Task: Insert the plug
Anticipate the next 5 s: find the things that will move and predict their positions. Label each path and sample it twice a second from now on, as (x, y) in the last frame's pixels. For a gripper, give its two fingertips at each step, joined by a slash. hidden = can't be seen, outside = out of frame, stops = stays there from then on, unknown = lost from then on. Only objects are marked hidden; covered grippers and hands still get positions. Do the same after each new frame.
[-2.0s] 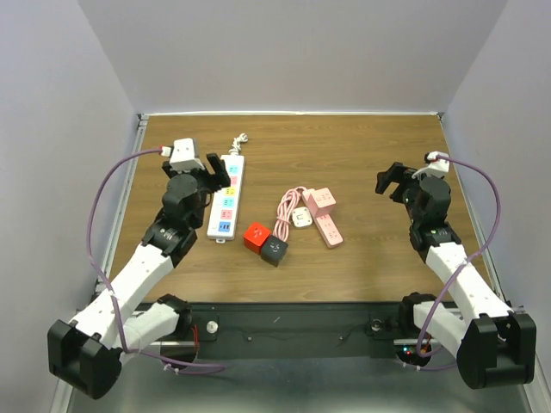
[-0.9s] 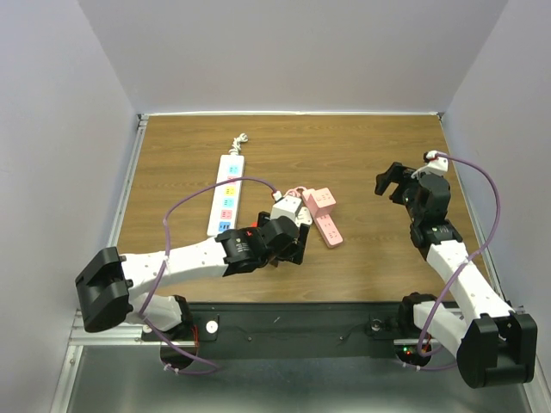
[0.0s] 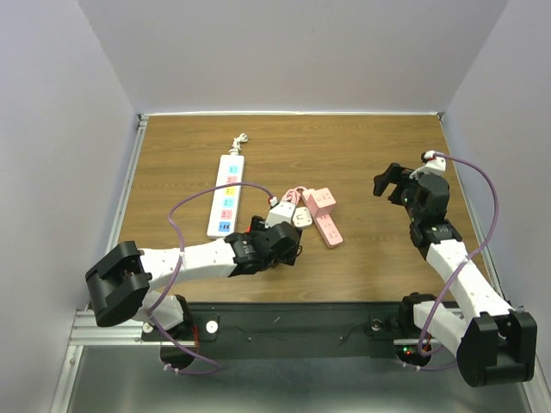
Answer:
black cube plug adapter: hidden hidden (277, 252) (302, 214) (322, 198) (332, 177) (334, 172) (328, 173) (325, 173) (326, 171) (322, 169)
robot's left gripper: (265, 241)/(291, 250) (259, 244)/(284, 252) (266, 246)/(287, 255) (289, 207)/(308, 221) (308, 188)/(326, 207) (322, 164)/(339, 185) (330, 155)/(345, 177) (313, 168)/(328, 188) (314, 169)/(328, 189) (316, 170)/(331, 189) (301, 170)/(321, 192)
robot's right gripper: (377, 175)/(404, 182) (375, 177)/(402, 183) (371, 174)/(397, 180) (345, 168)/(358, 177) (337, 172)/(338, 189) (337, 167)/(332, 187) (336, 165)/(326, 188) (337, 159)/(326, 182) (335, 163)/(327, 180) (332, 166)/(328, 179) (325, 161)/(323, 172)

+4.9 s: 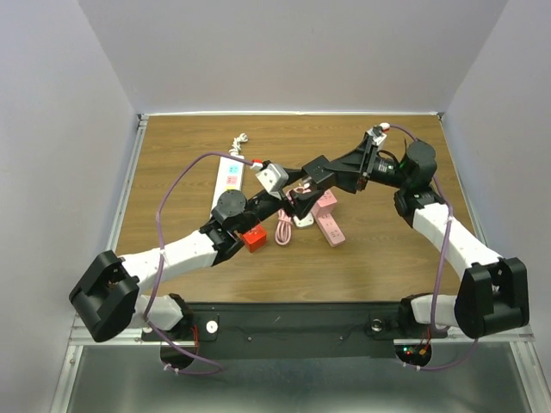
black cube plug adapter: (319, 172) (332, 159) (338, 156) (338, 158) (338, 161) (340, 165) (334, 164) (314, 167) (293, 175) (289, 177) (286, 179)
white power strip with coloured sockets: (226, 197) (226, 197) (226, 197) (228, 197) (230, 198) (242, 202) (257, 208) stops
robot's left gripper: (308, 171)/(324, 190) (279, 168)/(303, 186) (213, 171)/(240, 167) (206, 169)/(231, 166) (218, 165)/(242, 164) (244, 170)/(267, 174) (273, 177)/(292, 188) (255, 168)/(278, 176) (242, 199)/(266, 203) (238, 206)/(261, 208) (239, 207)/(260, 209)
robot's right gripper: (326, 164)/(323, 176) (337, 151)/(336, 161) (344, 149)/(344, 156) (343, 152)/(344, 159) (342, 154)/(345, 160) (342, 160)/(346, 165) (339, 159)/(349, 160) (307, 163)/(319, 157) (286, 175)/(298, 166) (283, 179)/(294, 168) (280, 180)/(291, 169)

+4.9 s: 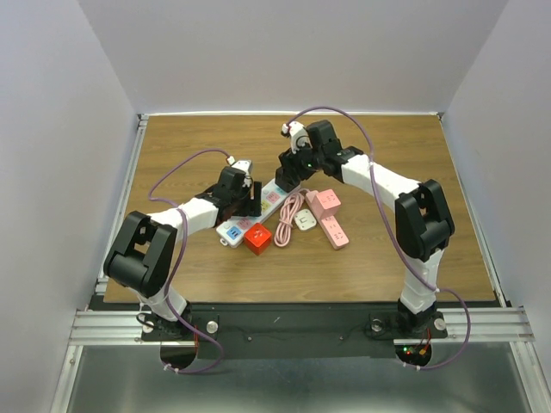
robot's left gripper: (239, 207)/(260, 209) (239, 207)/(259, 209) (239, 207)/(259, 208) (239, 207)/(259, 208) (240, 207)/(259, 209) (240, 207)/(259, 208) (239, 206)/(259, 208) (238, 206)/(259, 208) (242, 195)/(265, 199) (250, 220)/(274, 227) (249, 230)/(273, 238)
robot's right gripper: (281, 179)/(292, 168) (277, 181)/(288, 170) (276, 184)/(287, 172) (279, 186)/(291, 174) (279, 188)/(291, 176) (278, 190)/(290, 178) (277, 192)/(289, 180) (274, 192)/(287, 181) stops

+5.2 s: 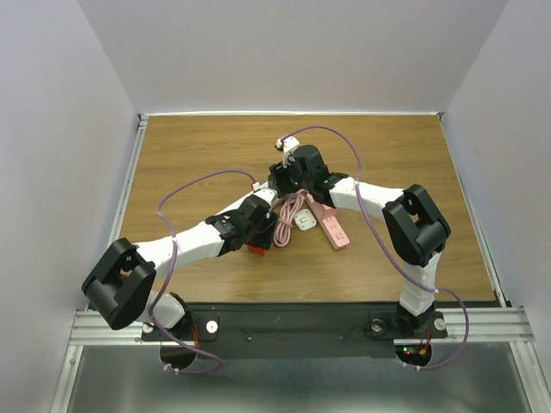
red cube plug adapter: (259, 239) (271, 241) (293, 196) (308, 162) (309, 153) (311, 153) (310, 156) (309, 164) (303, 180) (300, 187) (293, 179)
robot's left gripper: (253, 234)/(270, 240) (262, 233)/(281, 239) (284, 193)/(299, 193) (301, 163)/(309, 154) (306, 157)/(307, 142) (309, 160)/(307, 144) (307, 168)/(305, 151) (259, 154)/(270, 142) (221, 197)/(244, 187) (219, 206)/(242, 197) (228, 217)/(251, 210)
robot's right gripper: (272, 189)/(286, 179) (280, 192)/(302, 181) (316, 152)/(344, 141) (310, 162)/(331, 139) (309, 168)/(327, 141) (301, 170)/(314, 144) (299, 173)/(310, 154) (306, 163)/(321, 151) (295, 192)/(310, 186) (292, 194)/(308, 190) (286, 185)/(301, 181)

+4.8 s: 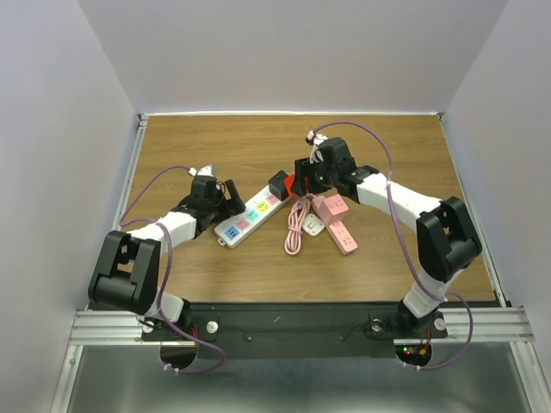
black cube plug adapter: (281, 185) (268, 177) (262, 172) stops
red cube plug adapter: (297, 185) (287, 171) (284, 168) (295, 176) (282, 199) (282, 199) (282, 199) (282, 200) (280, 201) stops
white power strip with coloured sockets: (257, 212) (260, 211) (269, 207) stops
robot's left gripper: (221, 214)/(244, 206) (244, 222)/(266, 216) (260, 222)/(283, 217) (238, 206)/(260, 198) (244, 207)/(264, 201) (248, 206)/(265, 201) stops
robot's right gripper: (290, 190)/(305, 186) (279, 176)/(294, 172) (277, 173)/(292, 169) (286, 181)/(303, 178) (273, 204)/(289, 200) (274, 212)/(290, 208) (274, 209)/(290, 205) stops

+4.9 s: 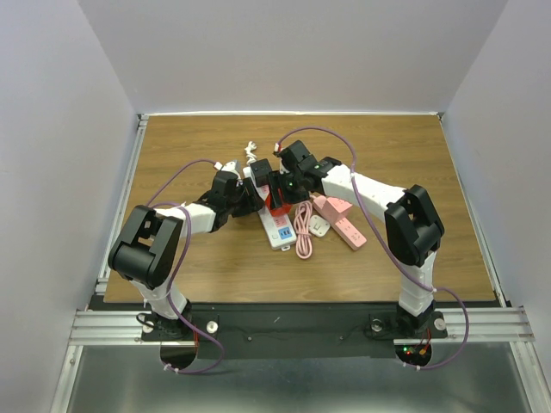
black cube plug adapter: (262, 172) (262, 172) (262, 172) (261, 172) (260, 172) (258, 171) (255, 168) (253, 167) stops
red cube plug adapter: (278, 203) (278, 203) (278, 203) (279, 204) (277, 203) (276, 202) (273, 198) (272, 197) stops
white power strip with coloured sockets: (269, 207) (269, 207) (269, 207) (269, 207) (269, 206) (267, 205) (265, 202) stops
robot's left gripper: (251, 207)/(264, 203) (251, 207)/(264, 203) (251, 207)/(264, 203) (251, 207)/(264, 203) (249, 206)/(262, 202) (241, 203)/(254, 199) (237, 199)/(251, 195) (233, 200)/(247, 196) (229, 202)/(243, 198) stops
robot's right gripper: (271, 206)/(288, 202) (272, 206)/(289, 202) (272, 206)/(289, 202) (274, 206)/(291, 202) (271, 206)/(288, 201) (269, 205)/(286, 199) (266, 202)/(283, 196) stops

